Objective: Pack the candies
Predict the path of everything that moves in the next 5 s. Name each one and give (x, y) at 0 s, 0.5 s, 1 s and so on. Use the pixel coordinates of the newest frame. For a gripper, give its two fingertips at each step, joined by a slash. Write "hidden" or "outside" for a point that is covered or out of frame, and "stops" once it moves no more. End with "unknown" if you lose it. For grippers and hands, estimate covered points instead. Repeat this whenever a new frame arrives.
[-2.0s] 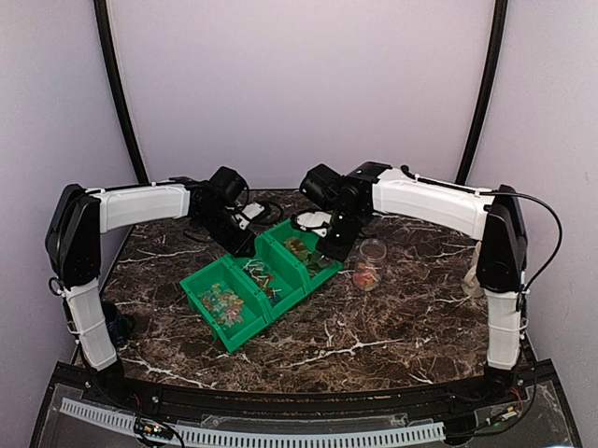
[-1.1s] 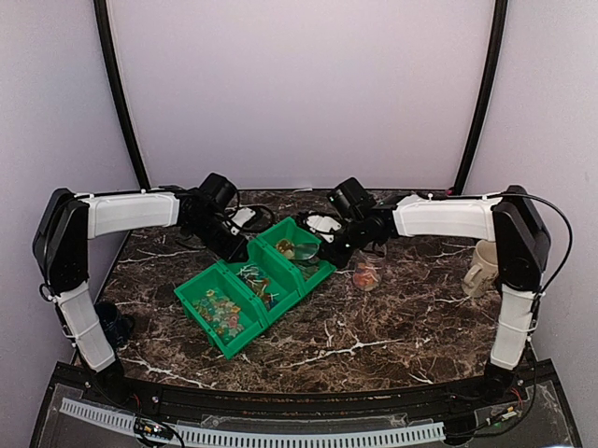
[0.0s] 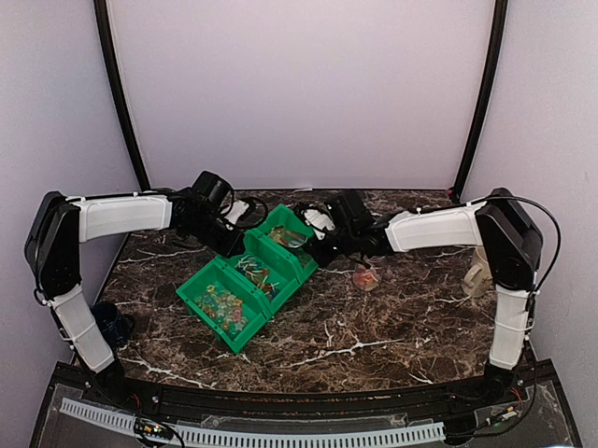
metal scoop: (297, 241) (292, 234) (295, 235) (299, 235) (303, 235) (310, 234) (318, 227) (327, 219) (328, 211) (345, 200) (361, 209)
robot's right gripper: (305, 250)/(307, 248) (299, 245)/(302, 243) (299, 249)/(302, 247) (308, 246)/(310, 244) (312, 245)/(315, 243) (318, 241)/(321, 239) (329, 234)/(331, 232) (342, 239)/(344, 236) (338, 227)/(341, 224) (349, 221)/(352, 219) (391, 221)/(395, 219)

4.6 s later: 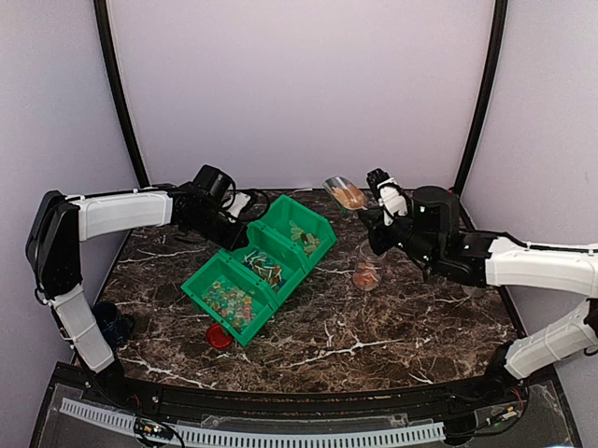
green three-compartment bin: (258, 270) (258, 270) (258, 270) (258, 270) (258, 270) (258, 270) (258, 270) (257, 268) (252, 262) (249, 259) (246, 258)
metal scoop: (350, 197) (365, 213) (380, 230) (395, 246) (393, 248) (391, 248) (391, 243) (404, 231) (411, 236) (396, 255) (372, 266)
clear jar: (369, 265) (369, 265) (369, 265) (369, 265) (369, 265) (369, 265) (369, 265) (369, 265) (369, 265) (367, 266) (348, 271)
robot's left gripper: (245, 242)/(247, 243) (245, 242)/(247, 243) (245, 242)/(247, 243) (244, 242)/(247, 243) (245, 242)/(247, 243) (245, 242)/(247, 244) (245, 242)/(247, 244) (243, 242)/(246, 243) (235, 237)/(237, 238) (231, 233)/(234, 234) (231, 234)/(233, 234)
robot's right gripper: (360, 213)/(364, 211) (402, 233)/(405, 232) (409, 257)/(412, 255) (405, 257)/(408, 255) (404, 256)/(407, 254) (405, 258)/(408, 255) (402, 250)/(405, 247) (416, 232)/(420, 230) (420, 247)/(424, 246) (399, 269)/(402, 268) (372, 280)/(375, 278)

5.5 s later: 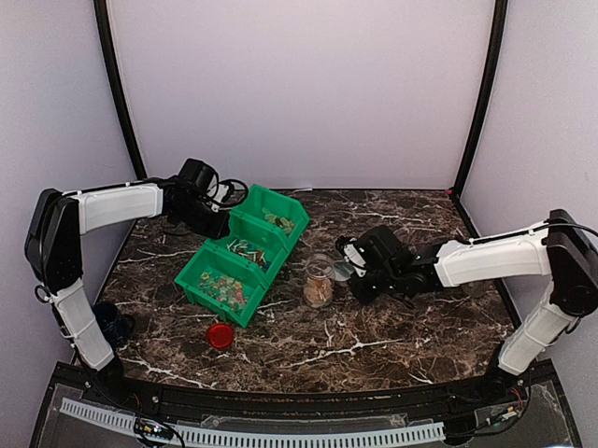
green three-compartment bin: (242, 256) (246, 254) (252, 244) (253, 246) (255, 248) (256, 246) (256, 238) (264, 231) (264, 244) (264, 259) (263, 261)
metal scoop: (346, 272) (337, 233) (320, 218) (317, 224) (315, 229) (320, 217) (329, 176) (323, 172) (320, 183) (324, 219) (323, 229)
robot's left gripper: (226, 232)/(229, 233) (235, 231)/(237, 232) (244, 217)/(246, 219) (241, 217)/(244, 218) (246, 218)/(248, 220) (244, 217)/(247, 219) (245, 224)/(247, 224) (256, 222)/(257, 220) (250, 231)/(252, 230) (253, 240)/(255, 241) (253, 238)/(255, 239)
robot's right gripper: (353, 281)/(356, 279) (345, 219)/(348, 216) (334, 222)/(336, 219) (329, 225)/(331, 222) (325, 231)/(327, 228) (331, 221)/(333, 218) (339, 183)/(341, 181) (336, 179)/(338, 177) (330, 193)/(333, 190) (338, 225)/(340, 222) (329, 231)/(331, 229)

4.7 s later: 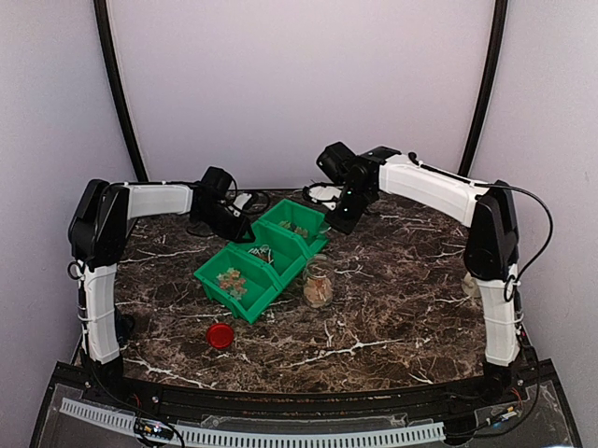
metal scoop: (326, 225) (320, 232) (308, 228) (302, 230) (300, 233) (304, 234) (308, 231) (312, 221) (320, 208) (328, 219) (340, 238)
robot's right gripper: (338, 229)/(340, 226) (327, 233)/(328, 230) (317, 235)/(318, 232) (310, 239)/(312, 236) (308, 242)/(309, 240) (311, 245)/(313, 243) (313, 241)/(316, 239) (319, 233)/(321, 231) (329, 223)/(332, 221) (342, 228)/(345, 226) (360, 244)/(362, 240)

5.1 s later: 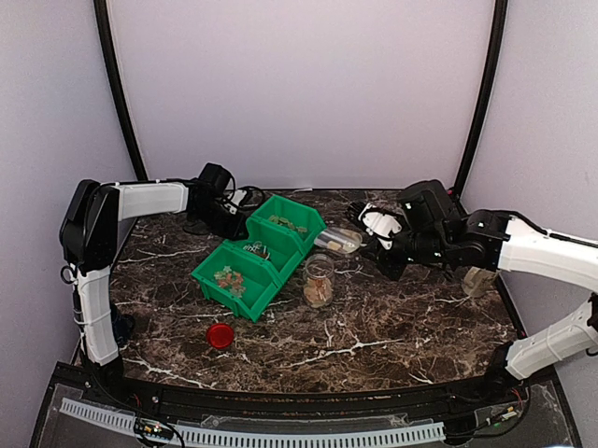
metal scoop: (344, 243) (346, 258) (346, 260) (345, 258) (342, 247) (343, 211) (324, 223) (321, 233) (315, 238) (305, 232) (301, 235)
robot's right gripper: (362, 252)/(364, 249) (365, 265)/(367, 261) (365, 267)/(367, 263) (365, 265)/(367, 261) (365, 258)/(367, 254) (361, 217)/(363, 214) (340, 224)/(342, 221) (336, 234)/(338, 231) (330, 238)/(332, 235) (315, 238)/(317, 236) (313, 243)/(314, 240)

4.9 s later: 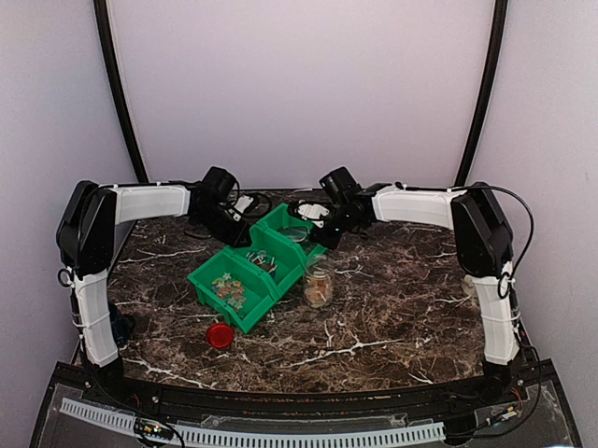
metal scoop: (300, 234) (302, 238) (302, 241) (304, 235) (309, 225) (315, 214) (323, 209) (337, 225) (346, 251) (349, 253) (349, 261)
robot's right gripper: (311, 242)/(313, 240) (310, 246)/(311, 244) (308, 250)/(310, 248) (313, 244)/(315, 242) (317, 235)/(319, 233) (325, 227)/(328, 224) (335, 217)/(338, 215) (354, 234)/(356, 230) (366, 262)/(368, 258) (367, 261)/(369, 257) (368, 267)/(369, 263)

